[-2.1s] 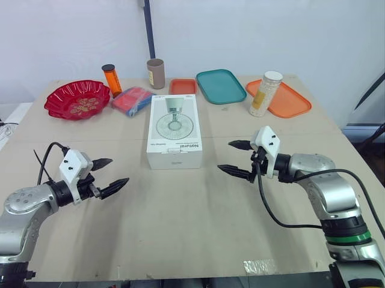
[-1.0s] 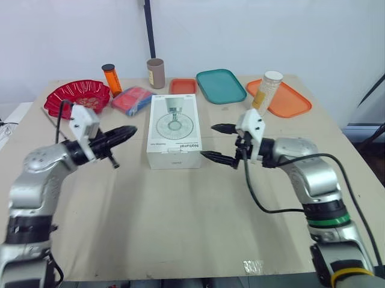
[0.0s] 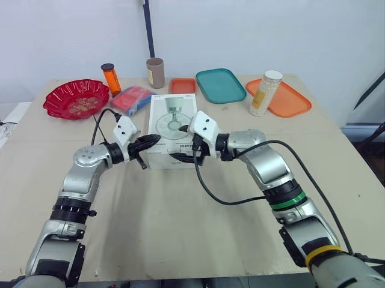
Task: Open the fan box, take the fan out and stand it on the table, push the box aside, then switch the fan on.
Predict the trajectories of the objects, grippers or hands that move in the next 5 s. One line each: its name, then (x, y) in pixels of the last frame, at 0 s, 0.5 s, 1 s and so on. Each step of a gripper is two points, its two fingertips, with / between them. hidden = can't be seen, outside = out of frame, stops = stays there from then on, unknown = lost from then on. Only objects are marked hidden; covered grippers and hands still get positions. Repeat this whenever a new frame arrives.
left gripper: (159, 136)/(161, 137) (158, 136)/(160, 137) (158, 136)/(160, 138) (158, 137)/(160, 138) (158, 137)/(160, 138) (159, 137)/(160, 139) (157, 137)/(159, 139) (155, 138)/(157, 139) (149, 130)/(151, 132) (150, 127)/(152, 129) (161, 136)/(163, 138)
right gripper: (178, 129)/(169, 154) (182, 130)/(173, 154) (189, 138)/(180, 161) (195, 145)/(187, 169) (200, 154)/(192, 178) (199, 162)/(193, 188) (203, 164)/(197, 188) (194, 152)/(188, 178) (188, 141)/(181, 165) (189, 137)/(178, 157) (188, 139)/(182, 150)

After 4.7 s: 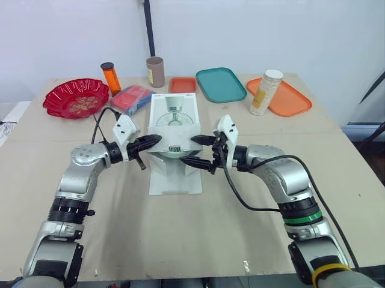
left gripper: (160, 136)/(162, 137) (161, 136)/(163, 138) (161, 136)/(163, 138) (161, 136)/(162, 138) (161, 136)/(162, 137) (160, 136)/(162, 137) (159, 136)/(161, 138) (158, 136)/(160, 138) (159, 135)/(161, 137) (161, 145)/(162, 146) (156, 161)/(157, 162)
right gripper: (190, 139)/(179, 158) (186, 139)/(184, 144) (192, 151)/(190, 154) (199, 163)/(199, 166) (205, 154)/(204, 157) (202, 145)/(202, 148) (203, 155)/(202, 158) (194, 141)/(193, 144) (188, 132)/(188, 134) stops

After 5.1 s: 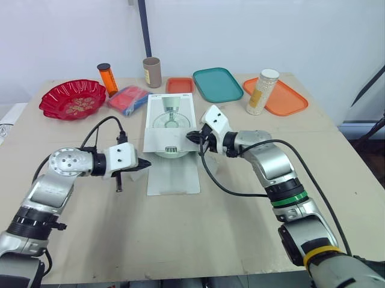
left gripper: (150, 163)/(152, 164) (136, 155)/(138, 157) (140, 148)/(141, 149) (146, 148)/(148, 149) (153, 150)/(155, 151) (168, 166)/(168, 169) (168, 163)/(168, 166) (173, 157)/(172, 160) (161, 164)/(160, 167) (145, 172)/(143, 175) (147, 169)/(146, 172)

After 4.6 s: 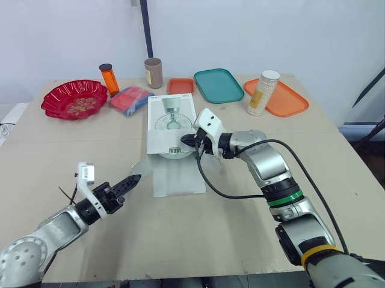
left gripper: (141, 174)/(140, 177) (148, 167)/(147, 170) (156, 160)/(154, 163) (150, 156)/(150, 159) (138, 148)/(137, 152) (151, 156)/(150, 159) (160, 157)/(159, 160) (168, 155)/(167, 159) (171, 151)/(168, 162) (172, 147)/(169, 162) (173, 147)/(170, 161)

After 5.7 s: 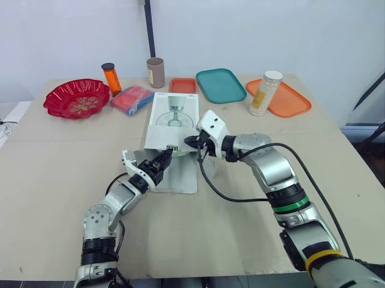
mint green desk fan: (174, 130) (173, 132) (171, 139) (170, 144) (171, 144) (169, 148) (167, 154) (165, 159) stops
left gripper: (173, 148)/(172, 158) (170, 150)/(169, 160) (165, 161)/(163, 174) (163, 166)/(159, 181) (166, 161)/(161, 176) (165, 163)/(161, 177) (163, 170)/(160, 180) (159, 175)/(154, 188) (147, 177)/(141, 193) (135, 182)/(131, 193) (137, 175)/(133, 186)

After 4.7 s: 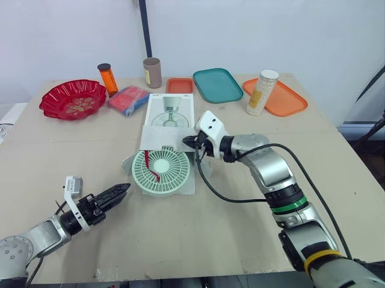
mint green desk fan: (164, 159) (164, 159) (169, 159) (169, 165) (167, 171) (165, 174) (162, 174) (164, 174) (166, 174) (170, 174) (170, 174)
left gripper: (131, 184)/(127, 193) (141, 170)/(137, 182) (155, 168)/(150, 180) (156, 176)/(150, 187) (154, 181)/(149, 193) (141, 189)/(140, 201) (110, 200)/(122, 211) (116, 181)/(125, 203) (127, 174)/(131, 201) (142, 180)/(141, 202) (150, 182)/(148, 198)
right gripper: (182, 139)/(182, 142) (182, 139)/(182, 142) (182, 139)/(182, 142) (183, 139)/(182, 142) (183, 139)/(182, 142) (182, 137)/(181, 140) (180, 133)/(179, 136) (202, 159)/(200, 161) (214, 173)/(213, 175) stops

